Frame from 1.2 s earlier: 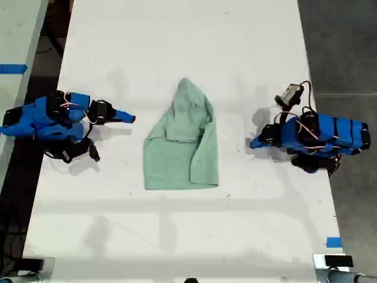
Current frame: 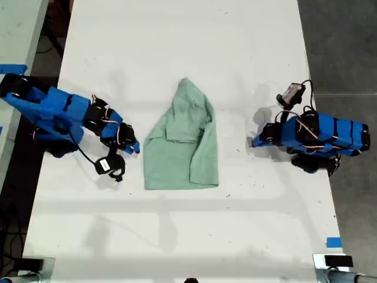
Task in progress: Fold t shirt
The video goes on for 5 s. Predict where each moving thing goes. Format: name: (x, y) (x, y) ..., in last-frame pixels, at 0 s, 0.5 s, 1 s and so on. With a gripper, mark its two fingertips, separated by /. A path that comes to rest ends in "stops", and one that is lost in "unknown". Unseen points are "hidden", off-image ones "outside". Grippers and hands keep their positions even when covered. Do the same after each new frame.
robot's left gripper: (139, 152)/(140, 151) (152, 164)/(155, 163) (155, 157)/(155, 157) (188, 158)/(188, 158) (192, 156)/(199, 157) (158, 115)/(158, 115) (136, 117)/(136, 117) stops

